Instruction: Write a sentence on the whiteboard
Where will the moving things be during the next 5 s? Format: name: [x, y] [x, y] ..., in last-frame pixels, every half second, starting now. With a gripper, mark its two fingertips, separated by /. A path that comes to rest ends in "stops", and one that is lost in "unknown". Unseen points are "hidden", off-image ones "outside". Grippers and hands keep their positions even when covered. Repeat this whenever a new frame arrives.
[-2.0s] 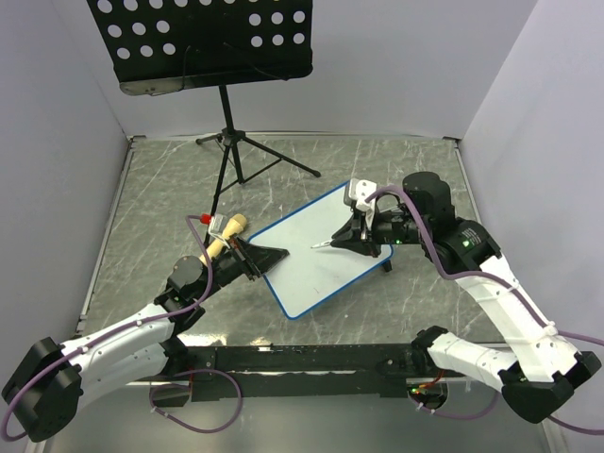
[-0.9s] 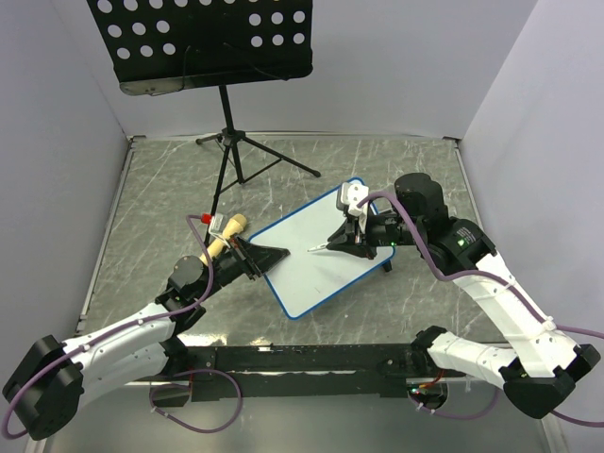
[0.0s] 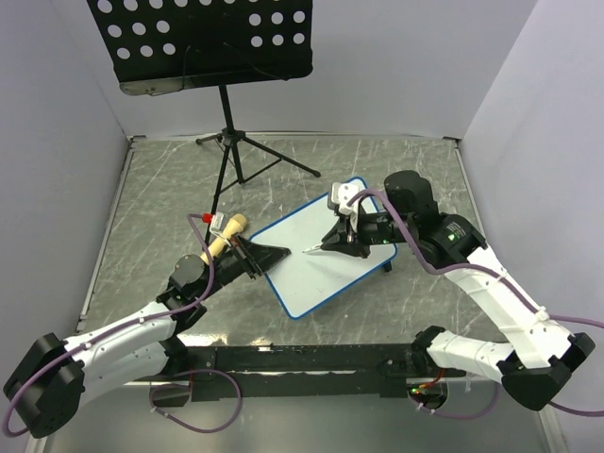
white marker pen: [322, 246] [316, 241] [320, 228] [319, 227] [318, 230] [321, 232] [323, 239] [324, 231] [323, 225] [327, 217] [327, 215]
robot's right gripper: [321, 246]/[321, 242] [307, 249]/[308, 245] [317, 227]/[318, 224] [318, 225]/[319, 221] [313, 228]/[314, 225] [316, 231]/[317, 228] [320, 236]/[321, 233] [322, 235]/[323, 231] [324, 223]/[325, 220] [328, 214]/[330, 211] [325, 214]/[327, 211]

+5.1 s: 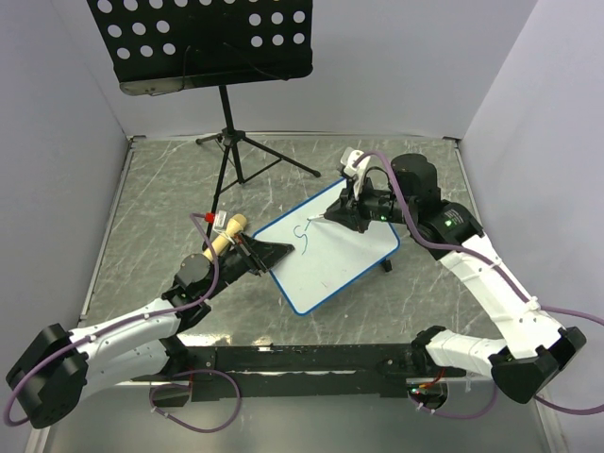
white marker pen: [327, 215] [325, 217] [329, 227] [330, 224] [332, 221] [336, 213] [333, 214] [336, 223] [341, 216] [342, 210] [343, 215]
robot's right gripper: [325, 214]/[327, 211] [325, 215]/[326, 212] [328, 228]/[330, 226] [335, 225]/[336, 222] [333, 220]/[335, 217] [337, 211]/[339, 208] [330, 212]/[332, 210] [333, 223]/[335, 220] [342, 215]/[343, 212] [341, 208]/[342, 205] [343, 214]/[344, 212]

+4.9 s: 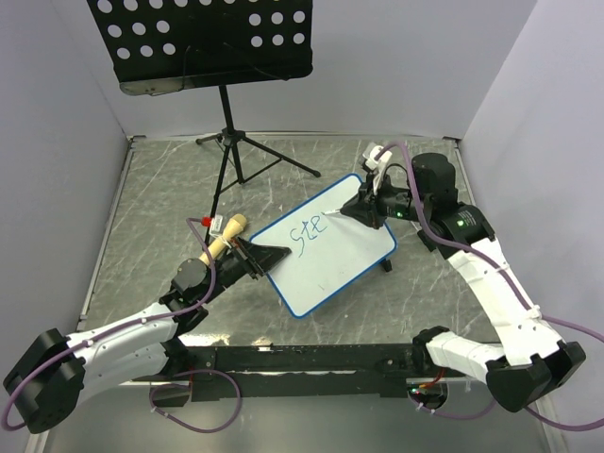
white marker pen: [342, 210] [346, 228] [342, 217] [341, 205] [340, 209] [340, 214] [342, 214] [350, 213] [354, 214] stops
robot's right gripper: [342, 209]/[343, 207] [346, 228]/[348, 225] [341, 211]/[342, 209] [340, 204]/[342, 202] [346, 201]/[347, 199] [345, 213]/[346, 211] [341, 212]/[342, 209] [352, 211]/[354, 208] [357, 212]/[359, 209] stops

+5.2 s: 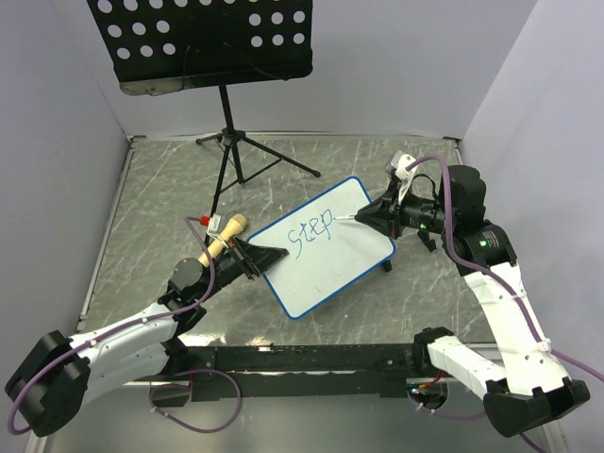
white marker pen: [354, 217] [357, 211] [357, 204] [358, 199] [358, 203] [357, 207] [359, 209] [359, 216] [359, 203] stops
robot's right gripper: [356, 215]/[358, 212] [359, 209]/[360, 207] [360, 201]/[362, 199] [359, 196]/[360, 194] [359, 201]/[361, 199] [357, 205]/[359, 203] [359, 204]/[361, 201] [359, 219]/[361, 217] [359, 201]/[361, 199] [360, 206]/[362, 204] [360, 211]/[362, 208]

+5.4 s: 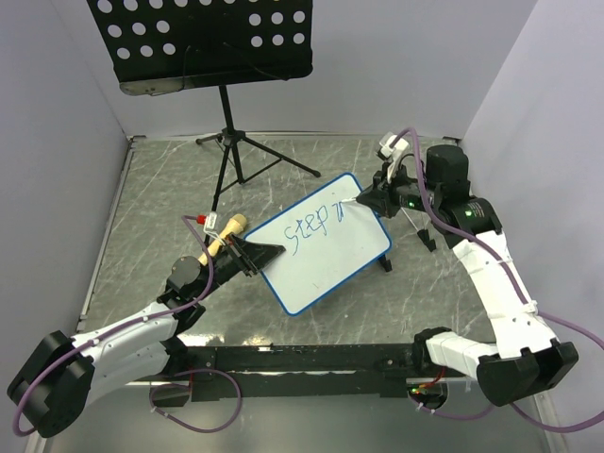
white marker pen: [358, 199] [362, 206] [363, 210] [363, 202] [362, 194] [363, 191] [366, 194] [369, 197] stops
robot's right gripper: [358, 197]/[360, 195] [362, 204]/[364, 202] [363, 211]/[365, 208] [361, 195]/[363, 193] [363, 191]/[365, 189] [361, 191]/[363, 189] [366, 210]/[368, 208] [369, 198]/[371, 196] [368, 197]/[370, 194] [372, 188]/[374, 186] [372, 202]/[374, 200]

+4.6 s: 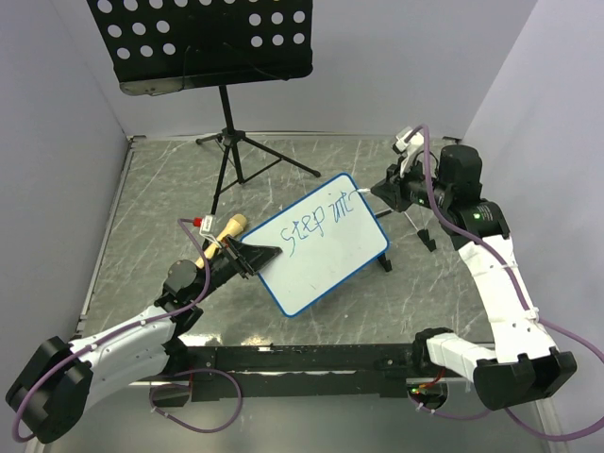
blue-framed whiteboard: [315, 244] [314, 244] [314, 244] [314, 243] [315, 243] [317, 242] [318, 241] [323, 240] [327, 230] stops
white marker pen: [374, 191] [372, 195] [366, 191] [364, 193] [358, 220] [350, 238] [349, 242] [347, 243] [341, 245] [340, 244] [338, 240]
robot's left gripper: [279, 248]/[279, 248] [279, 248]/[279, 248] [278, 247]/[279, 247] [278, 247]/[278, 247] [280, 247]/[280, 247] [282, 244]/[282, 244] [283, 244]/[283, 244] [288, 244]/[288, 244] [292, 232]/[293, 232] stops
robot's right gripper: [373, 189]/[375, 187] [371, 203]/[373, 201] [366, 192]/[368, 190] [368, 184]/[370, 181] [360, 221]/[361, 218] [353, 236]/[353, 233] [351, 240]/[352, 237] [349, 242]/[350, 239] [339, 246]/[340, 243] [341, 243]/[342, 239] [339, 236]/[340, 233]

